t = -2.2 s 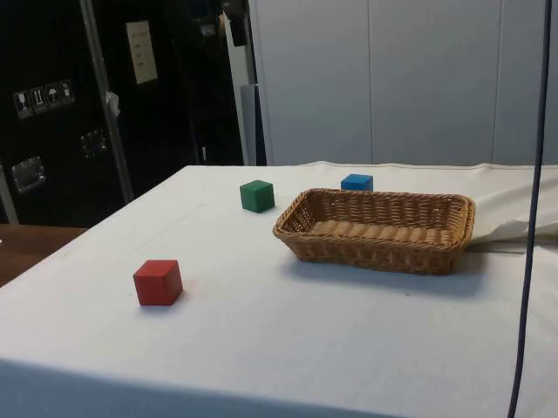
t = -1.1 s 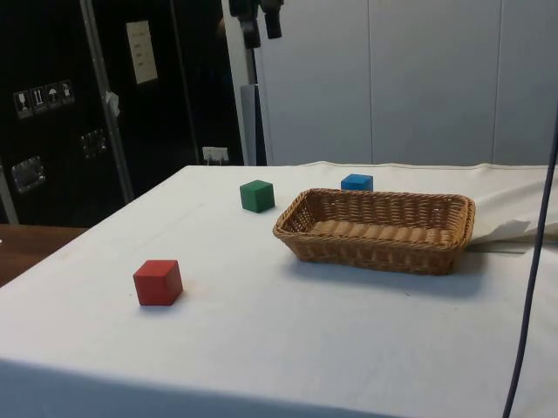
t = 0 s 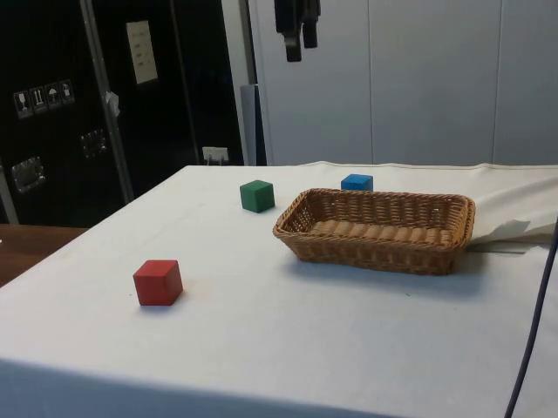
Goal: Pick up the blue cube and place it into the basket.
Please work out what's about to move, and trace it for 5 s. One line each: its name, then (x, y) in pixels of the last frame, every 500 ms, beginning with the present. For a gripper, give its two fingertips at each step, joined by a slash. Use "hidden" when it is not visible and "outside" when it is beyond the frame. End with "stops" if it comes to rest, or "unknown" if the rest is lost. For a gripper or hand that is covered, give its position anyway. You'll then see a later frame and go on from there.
robot gripper: (294, 61)/(310, 47) (304, 80)/(320, 64) (318, 96)/(332, 78) (331, 111)/(342, 90) (341, 123)/(350, 100) (347, 128)/(356, 104) (348, 142)/(360, 116) (349, 156)/(364, 129) (349, 169)/(366, 141) (348, 179)/(367, 153) (347, 189)/(367, 163)

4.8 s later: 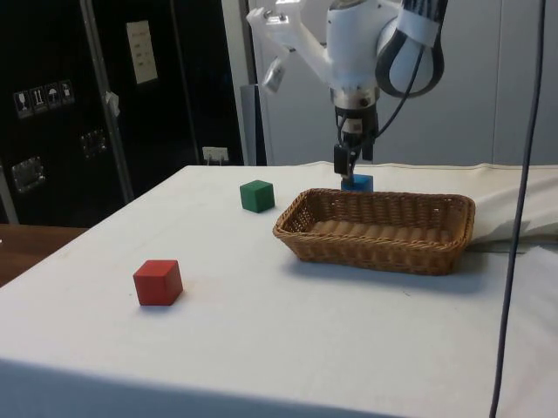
blue cube: (357, 188) (357, 188) (357, 188) (359, 187) (361, 187) (363, 185) (361, 179) (355, 170) (346, 156) (339, 148) (337, 138)
robot gripper: (348, 185)/(367, 160) (346, 193)/(368, 168) (346, 194)/(369, 169) (347, 194)/(372, 170) (348, 194)/(374, 171) (351, 192)/(371, 174) (350, 186)/(367, 171) (345, 177)/(363, 162) (337, 163)/(355, 148) (329, 154)/(349, 139) (328, 144)/(348, 129)

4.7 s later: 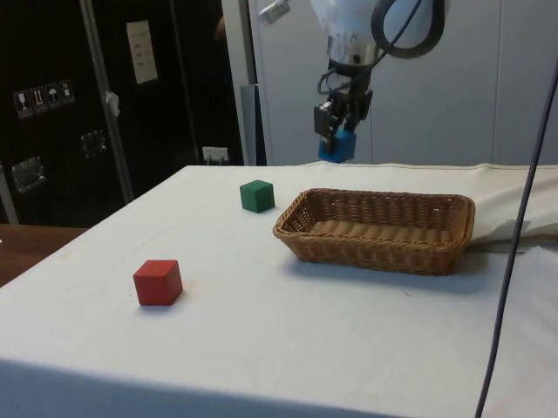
blue cube: (337, 146) (338, 132) (339, 118) (345, 129) (353, 143) (357, 159) (359, 174) (358, 189) (356, 212) (353, 219) (350, 224)
robot gripper: (327, 152)/(347, 138) (328, 138)/(349, 123) (330, 123)/(350, 108) (336, 135)/(356, 120) (344, 150)/(362, 133) (351, 166)/(366, 148) (353, 182)/(366, 163) (353, 197)/(364, 177) (350, 222)/(361, 200) (346, 226)/(358, 204) (341, 227)/(355, 205)

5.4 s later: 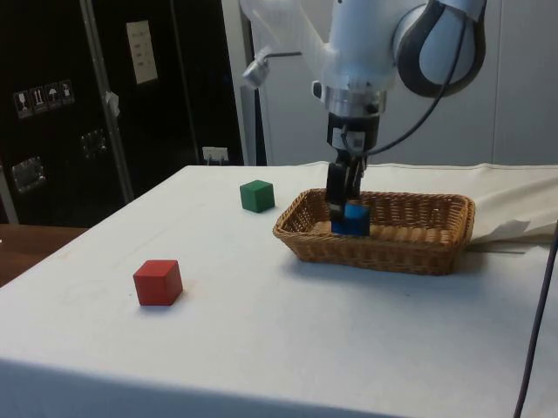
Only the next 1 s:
robot gripper: (337, 221)/(353, 199) (309, 198)/(329, 176) (282, 174)/(304, 154)

